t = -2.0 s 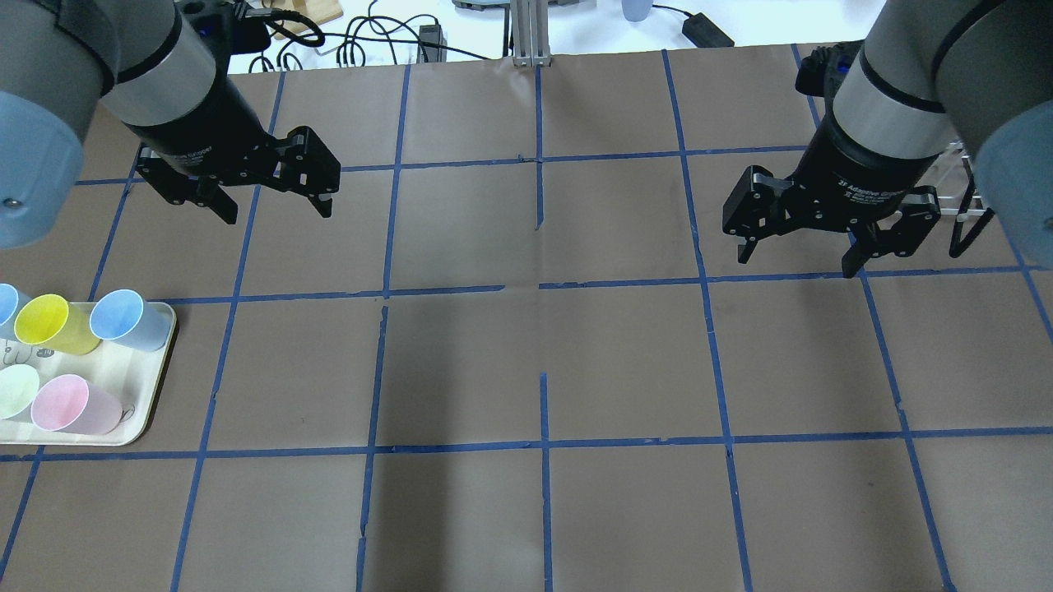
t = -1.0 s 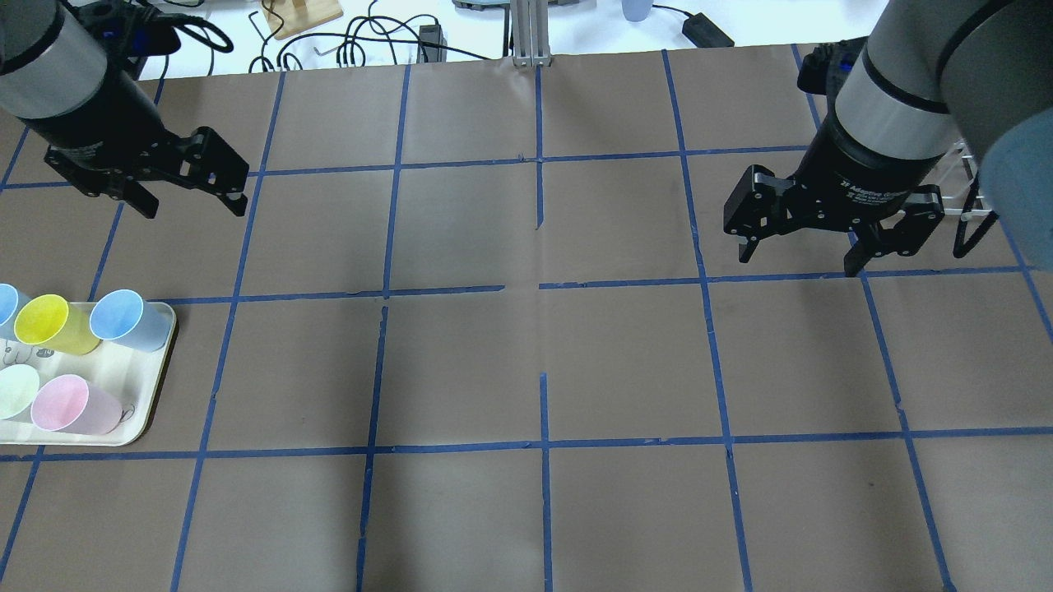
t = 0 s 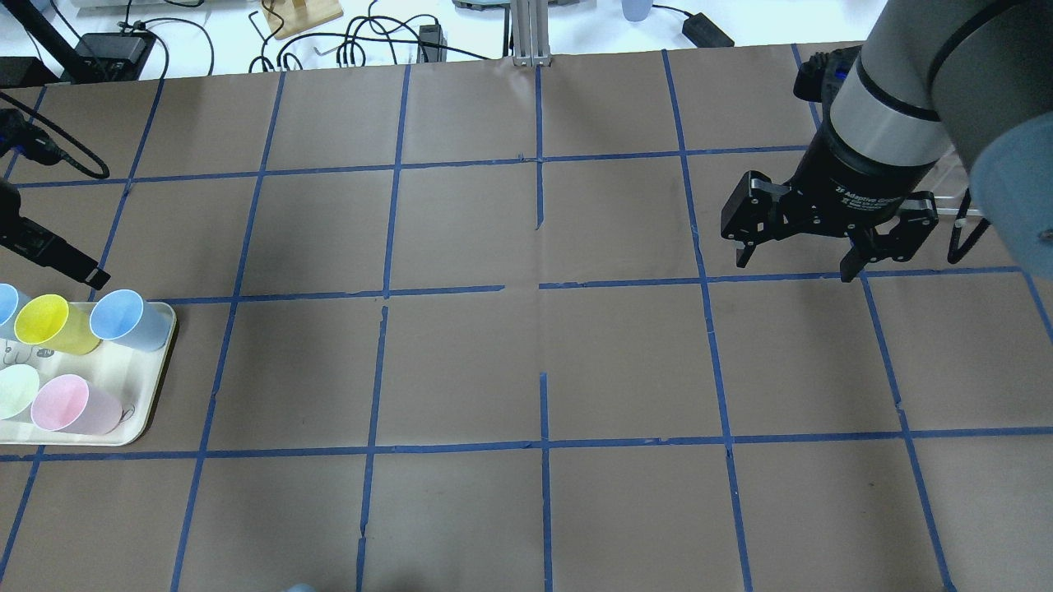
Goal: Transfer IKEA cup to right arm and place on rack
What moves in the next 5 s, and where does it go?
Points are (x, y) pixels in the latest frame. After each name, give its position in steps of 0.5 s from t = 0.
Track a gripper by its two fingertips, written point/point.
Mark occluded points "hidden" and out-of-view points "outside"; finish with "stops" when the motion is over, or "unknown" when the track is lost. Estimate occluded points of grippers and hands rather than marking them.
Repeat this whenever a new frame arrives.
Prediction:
light blue plastic cup: (132, 321) (132, 321) (132, 321) (132, 321) (132, 321) (132, 321) (126, 322) (121, 303) (152, 275) (232, 241) (303, 204)
robot's left gripper: (48, 254)/(101, 281) (40, 281)/(87, 308) (51, 285)/(95, 311) (69, 293)/(109, 318) (84, 302)/(119, 323) (100, 310)/(122, 324) (110, 315)/(111, 316) (99, 298)/(100, 299) (132, 278)/(134, 278) (212, 256)/(213, 256) (291, 223)/(292, 222)
robot's right gripper: (746, 260)/(840, 273) (744, 260)/(837, 274) (743, 260)/(837, 274) (743, 264)/(836, 278) (742, 267)/(834, 281) (741, 266)/(833, 280) (740, 263)/(832, 277) (692, 244)/(775, 267) (636, 166)/(695, 217) (625, 114)/(645, 191) (628, 93)/(621, 179)

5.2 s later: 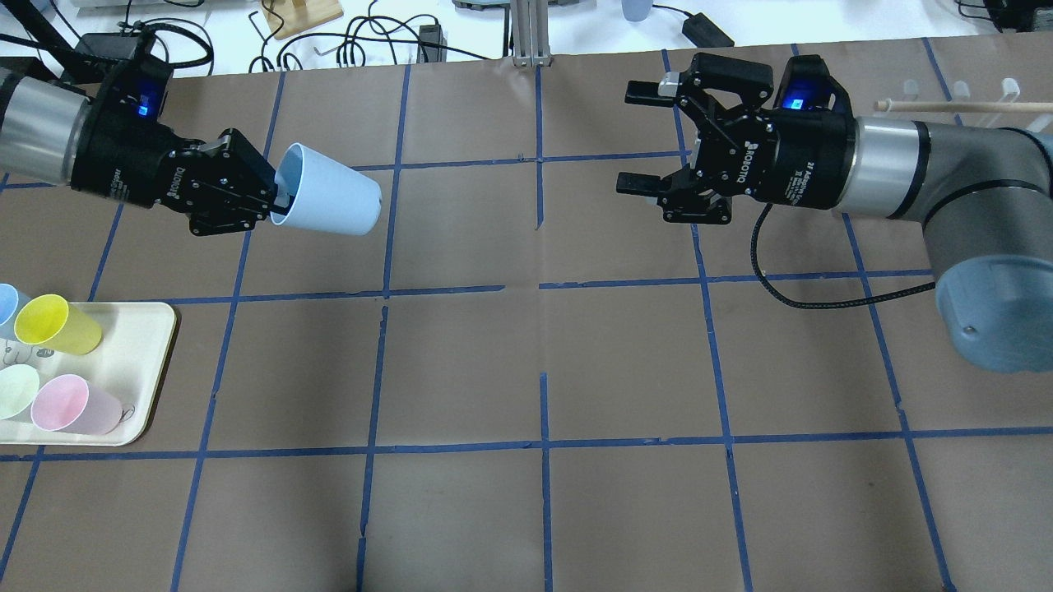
light blue plastic cup: (327, 191) (374, 173) (420, 154) (465, 141) (500, 150) (526, 149) (542, 148) stops
robot's left gripper: (314, 216)/(315, 214) (357, 191)/(358, 189) (416, 172)/(416, 170) (466, 177)/(466, 175) (495, 184)/(495, 181) (517, 188)/(517, 186) (538, 185)/(538, 183) stops
robot's right gripper: (625, 96)/(618, 178) (608, 102)/(604, 172) (592, 99)/(587, 172) (575, 98)/(570, 176) (569, 87)/(562, 172) (561, 86)/(554, 177) (544, 95)/(539, 187) (543, 86)/(538, 184) (546, 86)/(540, 181) (540, 94)/(535, 173) (540, 93)/(535, 168)

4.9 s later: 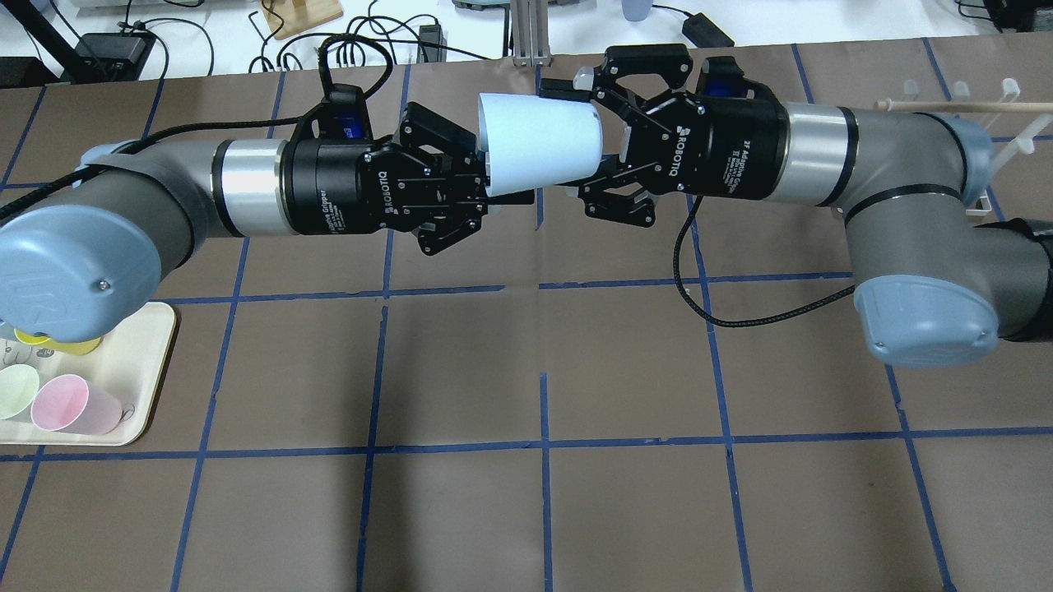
light blue plastic cup: (538, 143) (551, 133) (566, 124) (597, 138) (629, 153) (660, 167) (755, 176) (852, 184) (896, 172) (920, 153) (937, 139)
robot's left gripper: (538, 190)/(538, 176) (531, 197)/(532, 156) (484, 190)/(483, 93) (375, 194)/(406, 119) (317, 222)/(387, 187) (283, 216)/(366, 205) (258, 196)/(342, 190) stops
robot's right gripper: (540, 93)/(535, 169) (543, 90)/(537, 165) (568, 74)/(558, 150) (603, 51)/(589, 125) (606, 97)/(616, 156) (654, 131)/(682, 176) (736, 181)/(782, 201) (827, 177)/(879, 179) (883, 146)/(934, 138) (916, 130)/(964, 118) (915, 125)/(961, 114)

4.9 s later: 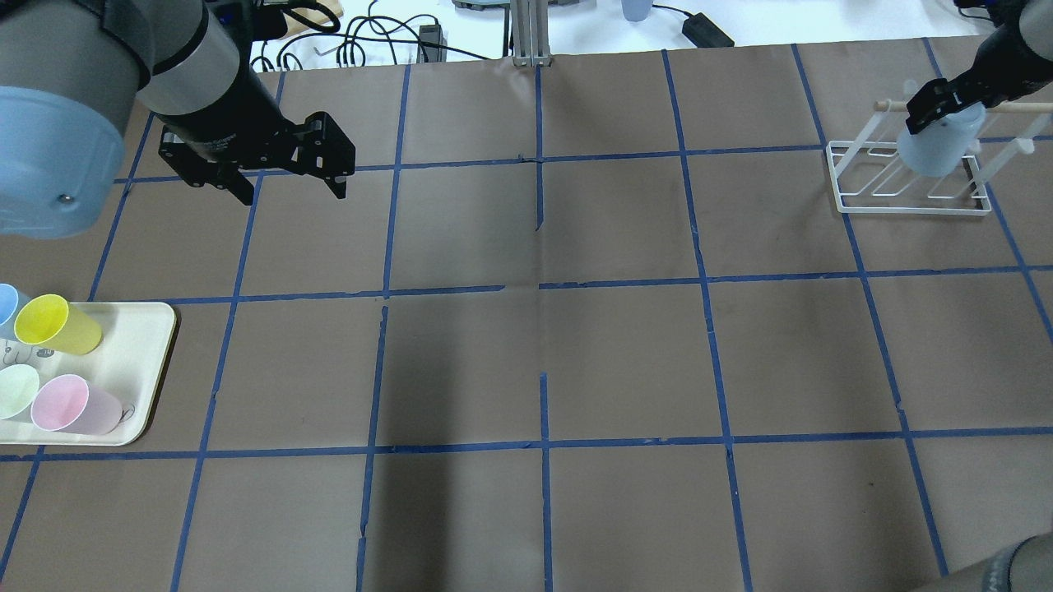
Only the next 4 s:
light blue plastic cup: (939, 138) (929, 143) (921, 151) (913, 160) (908, 166) (908, 166) (908, 166) (908, 166) hidden
robot's right gripper: (916, 125)/(963, 114) (907, 129)/(952, 119) (901, 138)/(944, 128) (892, 147)/(942, 137) (891, 144)/(952, 132) (907, 137)/(974, 128) (868, 144)/(947, 147) (779, 191)/(867, 198) (764, 246)/(857, 251)

